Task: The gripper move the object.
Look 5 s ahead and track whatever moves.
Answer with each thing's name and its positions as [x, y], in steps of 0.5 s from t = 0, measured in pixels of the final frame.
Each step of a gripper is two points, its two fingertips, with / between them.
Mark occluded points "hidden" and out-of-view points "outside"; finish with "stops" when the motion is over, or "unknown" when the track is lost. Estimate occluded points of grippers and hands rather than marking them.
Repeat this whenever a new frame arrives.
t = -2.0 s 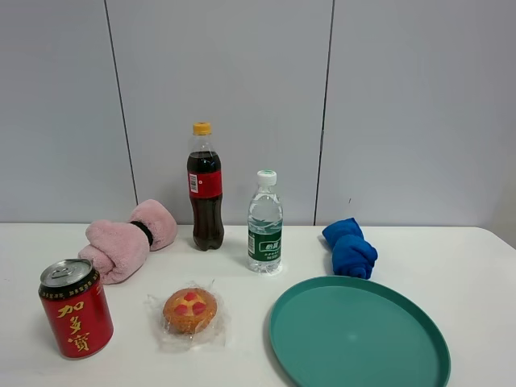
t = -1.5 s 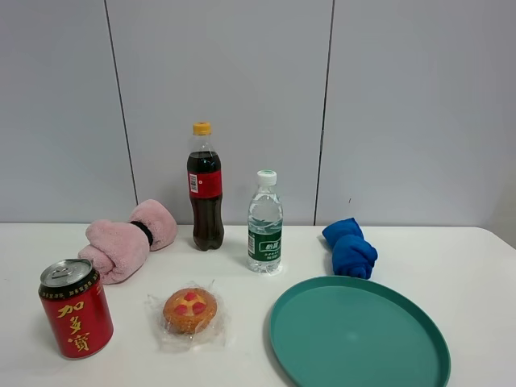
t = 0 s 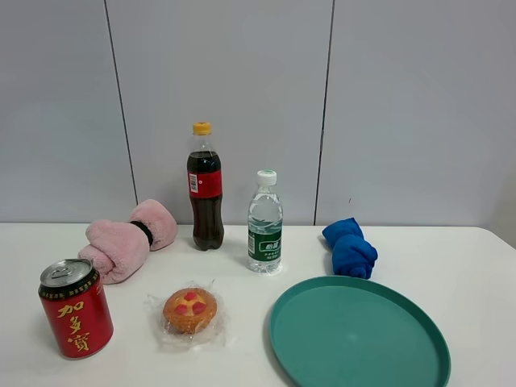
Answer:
black robot gripper: outside outside [82, 153]/[22, 166] [102, 176]/[44, 180] [115, 204]/[60, 202] [114, 215]/[65, 203] [146, 209]/[124, 205] [149, 238]/[131, 237] [149, 243]/[132, 244] [148, 249]/[133, 252] [148, 260]/[134, 262]

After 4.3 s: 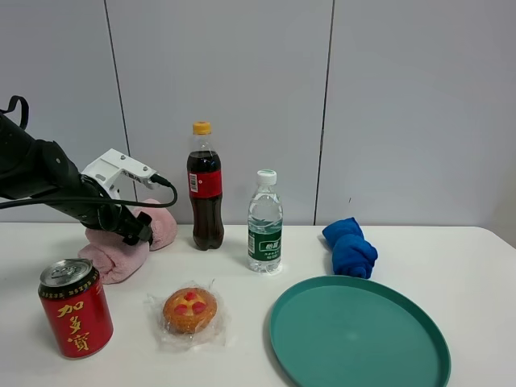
rolled pink towel with black band: [128, 241] [131, 245] [131, 245] [128, 234] [123, 172] [91, 75] [110, 20] [202, 40] [317, 87] [353, 218] [347, 256]
black robot gripper: [148, 240]/[132, 244] [149, 259]/[135, 262] [148, 261]/[134, 263] [146, 246]/[132, 241] [135, 187]/[134, 172] [105, 85]/[101, 61] outside outside [379, 132]/[390, 89] [365, 248]/[361, 213] [360, 282]/[352, 252]

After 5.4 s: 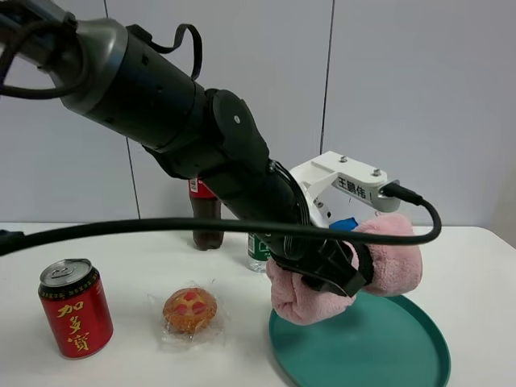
rolled pink towel with black band: [343, 269] [337, 306] [334, 317] stops
black robot gripper: [358, 292]/[349, 264] [350, 330]/[340, 306] [349, 342]/[339, 319] [351, 340]/[339, 319] [368, 345]/[348, 339] [377, 338]/[358, 341] outside outside outside outside outside

